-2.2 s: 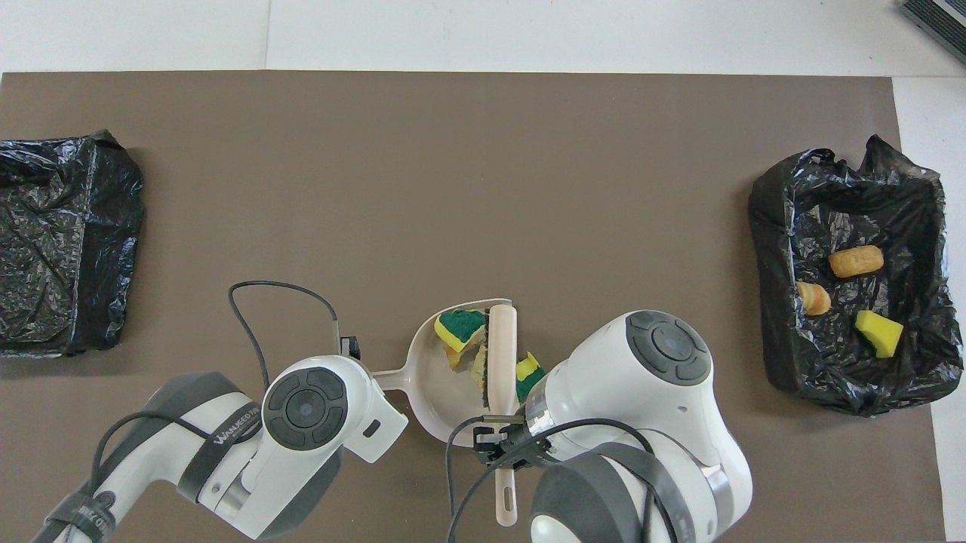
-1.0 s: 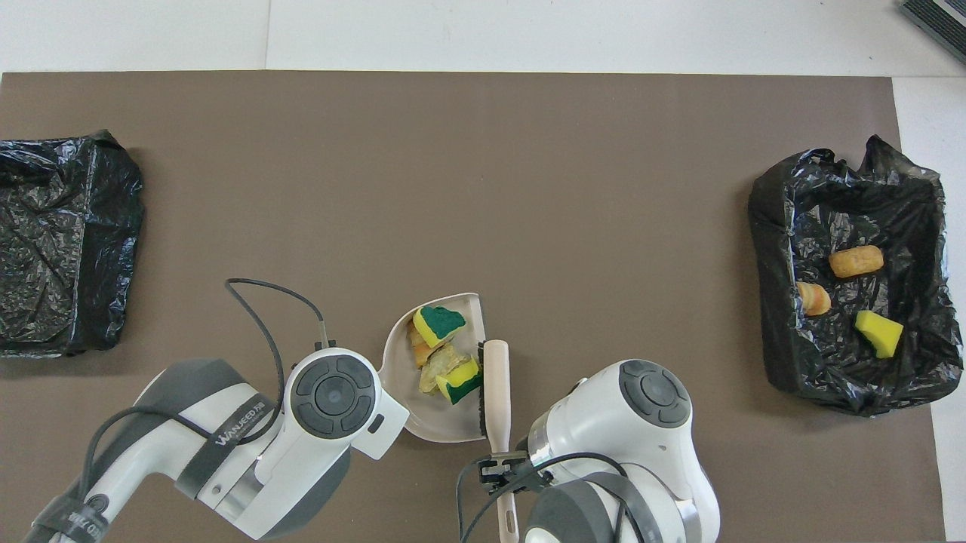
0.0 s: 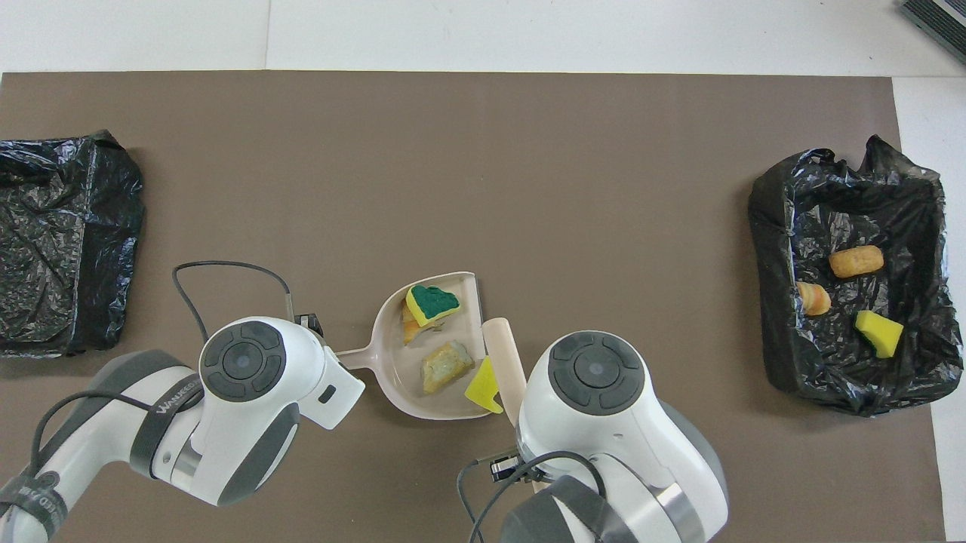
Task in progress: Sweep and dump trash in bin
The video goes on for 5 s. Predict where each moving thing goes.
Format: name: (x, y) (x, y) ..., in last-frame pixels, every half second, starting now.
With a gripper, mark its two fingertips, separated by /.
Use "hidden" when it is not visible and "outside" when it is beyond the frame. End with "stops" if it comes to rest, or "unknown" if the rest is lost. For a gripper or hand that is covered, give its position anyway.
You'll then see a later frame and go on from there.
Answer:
beige dustpan: (415, 347) (395, 332) (365, 308) (291, 273) (170, 231) (61, 212) (23, 211) (13, 225) hidden hidden hidden
beige hand brush: (521, 412) (544, 408) (529, 443) (487, 457) (481, 444) (483, 435) stops
green and yellow sponge block: (432, 305) (412, 290) (375, 265) (301, 229) (185, 190) (66, 173) (6, 174) (2, 185) (22, 190) (51, 184) hidden
torn yellow and green sponge: (486, 386) (466, 370) (406, 347) (313, 317) (194, 276) (74, 258) (8, 253) (2, 258) (10, 282) (18, 301) (21, 309)
pale bread chunk: (445, 365) (420, 345) (372, 324) (290, 294) (171, 256) (53, 237) (0, 231) hidden hidden (17, 264) hidden
orange pastry piece: (415, 323) (396, 309) (364, 286) (293, 251) (177, 214) (59, 196) (0, 193) hidden hidden (21, 210) hidden
robot's left gripper: (324, 372)/(322, 353) (301, 357)/(299, 339) (279, 338)/(277, 319) (193, 314)/(192, 293) (63, 272)/(62, 251) outside outside outside outside outside outside
robot's right gripper: (546, 469)/(529, 474) (566, 475)/(547, 476) (546, 506)/(528, 506) (491, 507)/(475, 507) (486, 492)/(470, 492) (490, 480)/(474, 479) (493, 477)/(476, 477) (511, 470)/(465, 472) (555, 407)/(497, 406) (668, 310)/(607, 302) (791, 270)/(721, 265)

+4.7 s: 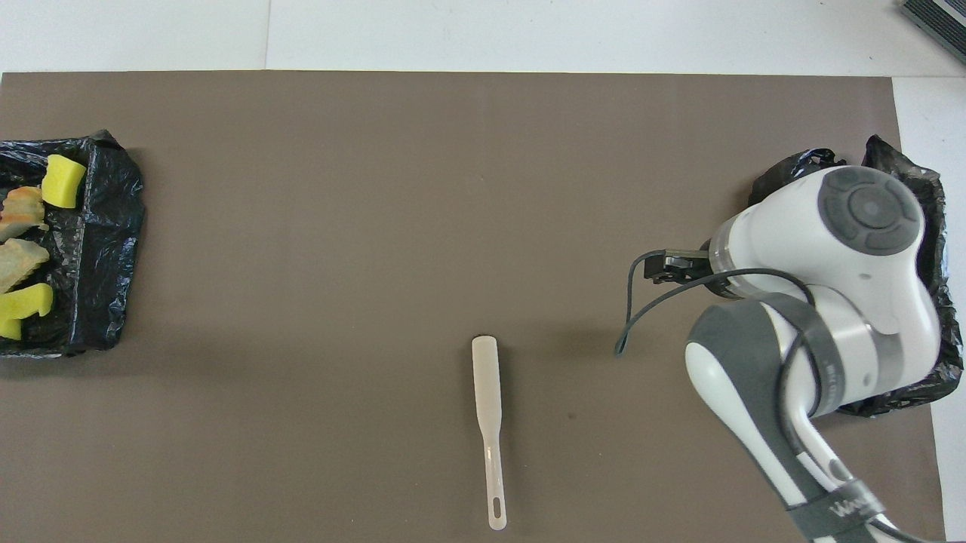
beige dustpan: hidden hidden (48, 212) (181, 193) (277, 185) (358, 183) (443, 193) (476, 221) (477, 240) stops
robot's left gripper: outside outside outside (72, 255)/(62, 233) (234, 278)/(215, 266) (347, 270)/(327, 264) (434, 283)/(415, 279) (464, 315)/(445, 311) (472, 300)/(433, 298) (411, 245)/(351, 253) (274, 198)/(212, 213)
robot's right gripper: (720, 284)/(656, 276) (845, 263)/(768, 257) (943, 259)/(855, 253) (957, 263)/(869, 255) (955, 263)/(868, 255) (951, 262)/(864, 255) (937, 261)/(851, 256) (937, 261)/(851, 255) (936, 260)/(850, 255) (936, 260)/(850, 255) (925, 271)/(843, 264)

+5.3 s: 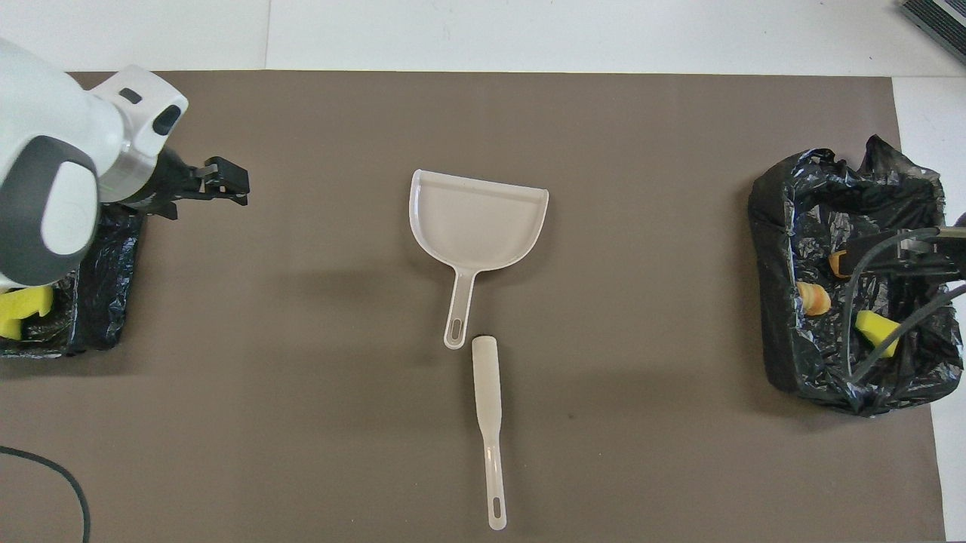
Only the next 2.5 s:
robot's left gripper: (183, 206)/(114, 215) (149, 225)/(75, 222) (151, 230)/(78, 226) (141, 246)/(63, 240) (123, 282)/(41, 275) (120, 273)/(38, 266)

